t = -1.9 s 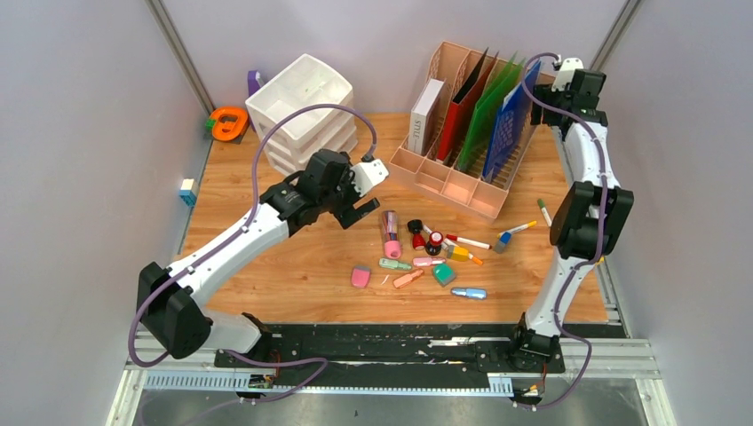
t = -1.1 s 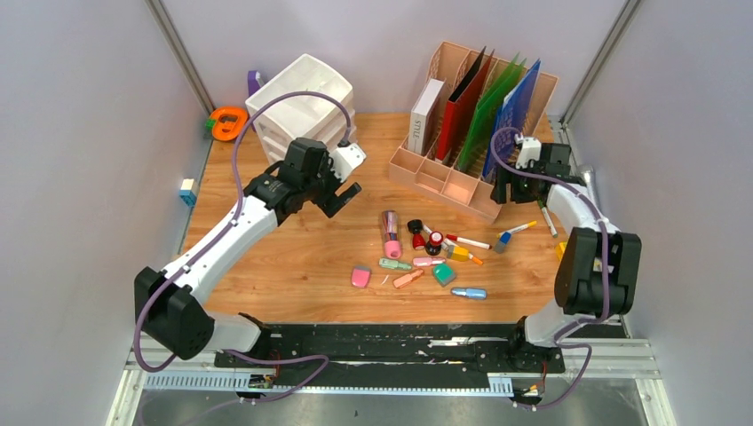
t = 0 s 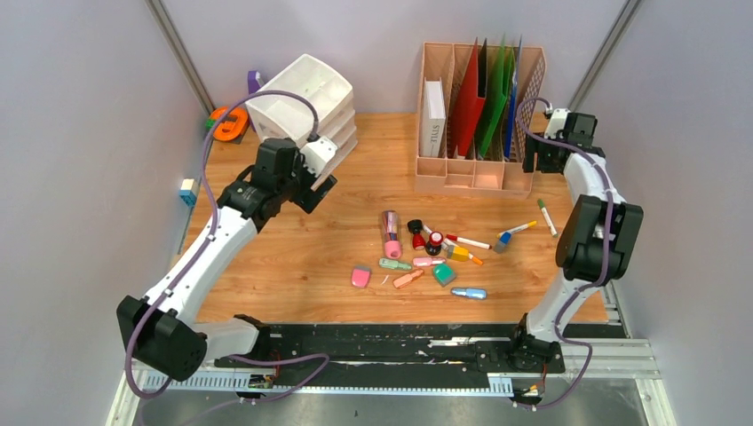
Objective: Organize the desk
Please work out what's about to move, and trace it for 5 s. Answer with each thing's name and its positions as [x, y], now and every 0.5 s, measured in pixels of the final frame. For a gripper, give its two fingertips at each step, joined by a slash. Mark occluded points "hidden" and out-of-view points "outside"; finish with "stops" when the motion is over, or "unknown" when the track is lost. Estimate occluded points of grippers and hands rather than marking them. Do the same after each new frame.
white drawer unit: [301, 121] [301, 121] [301, 121] [301, 121] [308, 130] [320, 156] [326, 176] stops
red stamp with white-topped knob: [434, 244] [434, 244] [434, 244] [434, 244] [434, 244] [434, 244] [434, 244] [434, 244] [433, 233] [425, 191] [398, 129]
robot's left gripper: [289, 168]/[316, 192] [254, 132]/[291, 142] [261, 128]/[296, 123] [271, 131]/[293, 124] [275, 134]/[286, 131] [271, 154]/[279, 153] [275, 173]/[281, 174] [261, 171]/[292, 176] [257, 169]/[292, 175] [252, 166]/[289, 172] [253, 165]/[289, 172]
robot's right gripper: [524, 166]/[548, 165] [511, 156]/[537, 155] [502, 169]/[527, 168] [500, 172]/[523, 170] [497, 177]/[520, 175] [482, 203]/[503, 194] [437, 244]/[452, 226] [433, 247]/[446, 230] [429, 238]/[435, 229] [427, 184]/[435, 173] [402, 106]/[412, 93]

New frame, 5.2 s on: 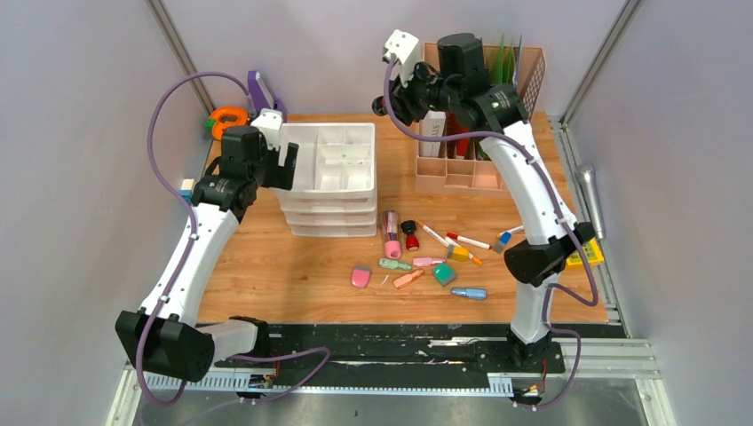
red stamp with white-topped knob: [387, 105] [361, 120] [359, 127] [359, 132] stops
robot's left gripper: [252, 163]/[288, 171] [252, 158]/[288, 166] [253, 158]/[289, 166] [254, 158]/[290, 167] [255, 159]/[291, 168] [255, 159]/[291, 168] [255, 159]/[291, 168] [252, 153]/[288, 164] [263, 144]/[298, 163] [270, 152]/[303, 173] [271, 152]/[304, 173]
robot's right gripper: [385, 109]/[394, 96] [362, 122]/[369, 110] [358, 131]/[364, 119] [357, 137]/[364, 124] [359, 140]/[366, 128] [360, 142]/[367, 129] [356, 139]/[368, 117] [380, 155]/[397, 132] [411, 221]/[427, 208] [410, 239]/[424, 229] [410, 247]/[419, 241]

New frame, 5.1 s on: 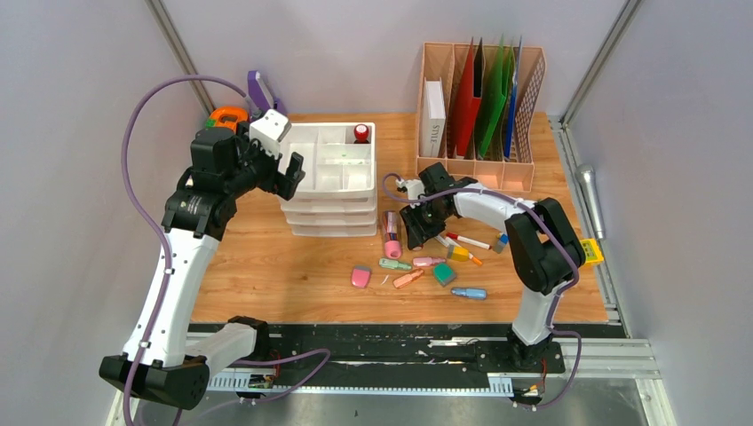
red stamp with black knob: [416, 234] [415, 221] [393, 225] [360, 244] [334, 267] hidden [324, 265] [324, 265] [324, 265] hidden hidden
robot's left gripper: [271, 152]/[304, 173] [280, 157]/[310, 181] [309, 160]/[331, 191] [212, 148]/[255, 162] [180, 167]/[227, 176] [214, 189]/[251, 212] [240, 215]/[265, 248] [283, 236]/[287, 276] [331, 248]/[317, 281] [346, 256]/[330, 281] [341, 263]/[328, 284]
robot's right gripper: [410, 247]/[419, 242] [412, 238]/[421, 232] [405, 220]/[409, 213] [364, 269]/[366, 262] [335, 276]/[338, 266] [333, 271]/[337, 257] [341, 269]/[347, 250] [392, 222]/[399, 204] [436, 212]/[446, 201] [446, 213]/[456, 203] [447, 216]/[456, 207]

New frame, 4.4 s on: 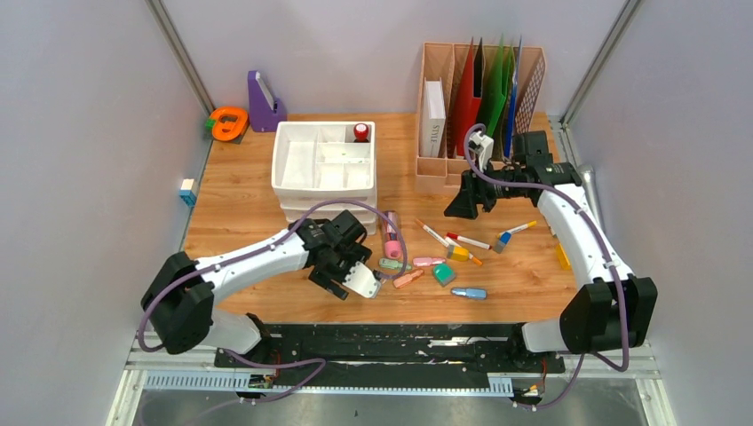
red stamp with black knob: hidden hidden hidden hidden hidden [341, 140] [334, 112] [334, 118] [334, 125] stops
robot's left gripper: [344, 253]/[328, 280] [343, 262]/[329, 284] [340, 262]/[327, 281] [340, 265]/[333, 277] [372, 215]/[371, 232] [341, 126]/[350, 140] [329, 89]/[342, 95] [331, 102]/[344, 106] [331, 106]/[344, 109] [327, 107]/[340, 110] [325, 111]/[338, 114]

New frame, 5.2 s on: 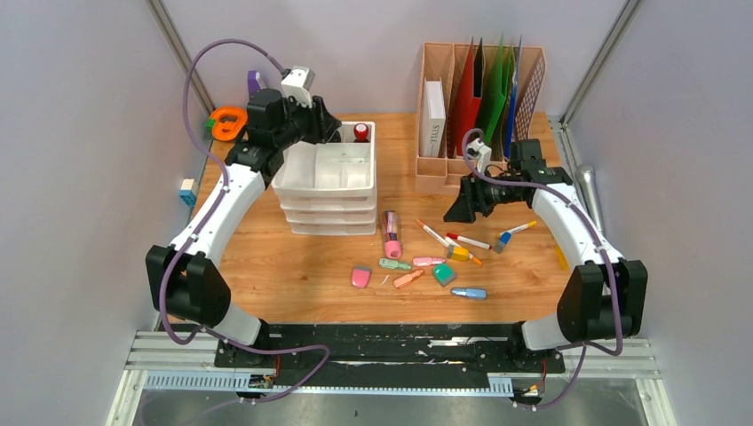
clear tube with pink cap: [391, 234] [391, 234] [391, 234] [391, 234] [392, 232] [396, 222] [414, 191] [411, 174] [420, 170] hidden hidden
robot's left gripper: [327, 119]/[339, 121] [322, 123]/[343, 128] [307, 122]/[338, 135] [292, 125]/[325, 144] [293, 135]/[325, 154] [292, 136]/[324, 156] [308, 138]/[336, 157] [369, 148]/[387, 181] [403, 159]/[411, 197] [416, 168]/[419, 191] [396, 157]/[405, 178]
robot's right gripper: [443, 218]/[453, 211] [415, 226]/[430, 215] [407, 233]/[422, 220] [389, 249]/[407, 235] [390, 248]/[407, 237] [397, 242]/[409, 235] [418, 192]/[429, 186] [418, 174]/[428, 166] [423, 168]/[431, 161] [427, 167]/[433, 162] [438, 161]/[450, 153]

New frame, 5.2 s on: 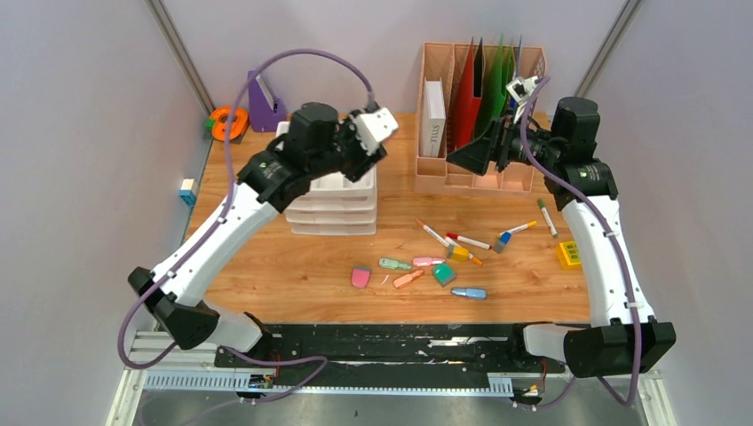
red stamp with white-topped knob: hidden [361, 134] [361, 134] [361, 134] [361, 134] [361, 134] [361, 134] [361, 134] [358, 131] [350, 123] [341, 113]
red stamp with black knob: hidden [331, 134] [331, 134] [331, 134] [331, 134] [331, 134] [331, 134] [331, 134] [327, 132] [320, 129] [315, 124]
clear tube with pink cap: hidden [289, 146] [295, 147] [301, 157] [302, 164] [302, 164] [302, 164] [302, 164] [300, 162] [297, 163] [304, 166]
robot's left gripper: [365, 139]/[378, 159] [281, 131]/[301, 138] [294, 149]/[313, 151] [292, 152]/[317, 154] [284, 144]/[315, 149] [266, 152]/[301, 166] [265, 119]/[301, 129] [277, 98]/[311, 107] [281, 103]/[313, 111] [270, 107]/[302, 117] [269, 130]/[300, 142]
robot's right gripper: [447, 157]/[460, 148] [451, 157]/[464, 149] [453, 160]/[467, 152] [454, 161]/[468, 153] [454, 165]/[468, 156] [412, 202]/[424, 184] [389, 219]/[401, 200] [368, 237]/[376, 221] [363, 224]/[372, 209] [366, 196]/[377, 186] [377, 169]/[389, 161]

